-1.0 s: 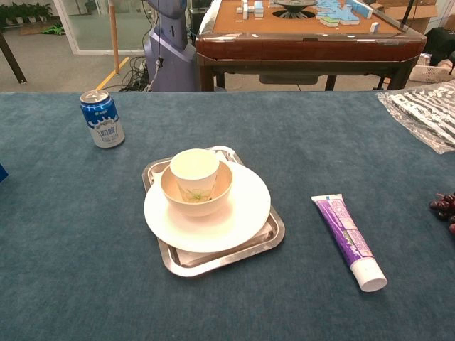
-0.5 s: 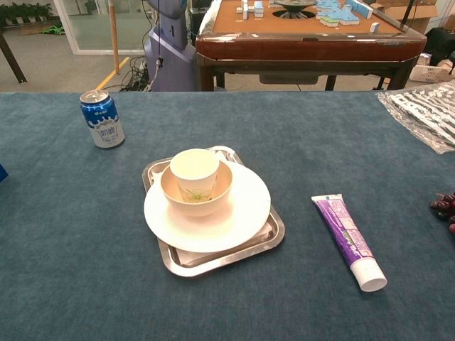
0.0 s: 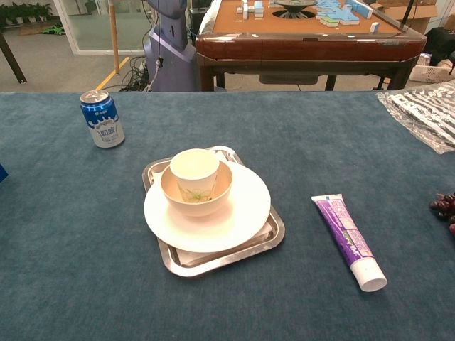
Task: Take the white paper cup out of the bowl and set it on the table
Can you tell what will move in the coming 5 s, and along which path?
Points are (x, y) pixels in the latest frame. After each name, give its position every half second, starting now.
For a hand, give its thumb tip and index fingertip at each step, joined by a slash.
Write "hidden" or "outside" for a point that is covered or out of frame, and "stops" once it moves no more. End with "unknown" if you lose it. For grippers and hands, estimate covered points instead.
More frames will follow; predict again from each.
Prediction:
white paper cup: (195, 176) (195, 176) (195, 176) (195, 176) (195, 176) (195, 176) (195, 176) (195, 176) (195, 176) (195, 176) (181, 168)
white robot hand: outside outside (78, 188)/(101, 164) (100, 194)/(131, 158) (134, 196)/(165, 160) (160, 192)/(186, 158) (173, 188)/(192, 161) (180, 187)/(189, 165) (185, 189)/(188, 172) (186, 188)/(183, 175) (186, 182)/(176, 175)

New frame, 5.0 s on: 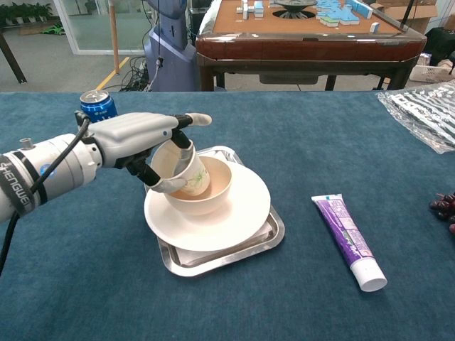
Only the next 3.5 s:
white paper cup: (181, 168) (169, 146) (100, 140) (49, 151) (36, 163) (42, 168) stops
white robot hand: (186, 182)/(176, 175) (176, 163)/(164, 156) (108, 154)/(97, 147) (60, 162)/(49, 156) (43, 170)/(39, 162) (39, 163)/(45, 153) (25, 141)/(34, 132) outside

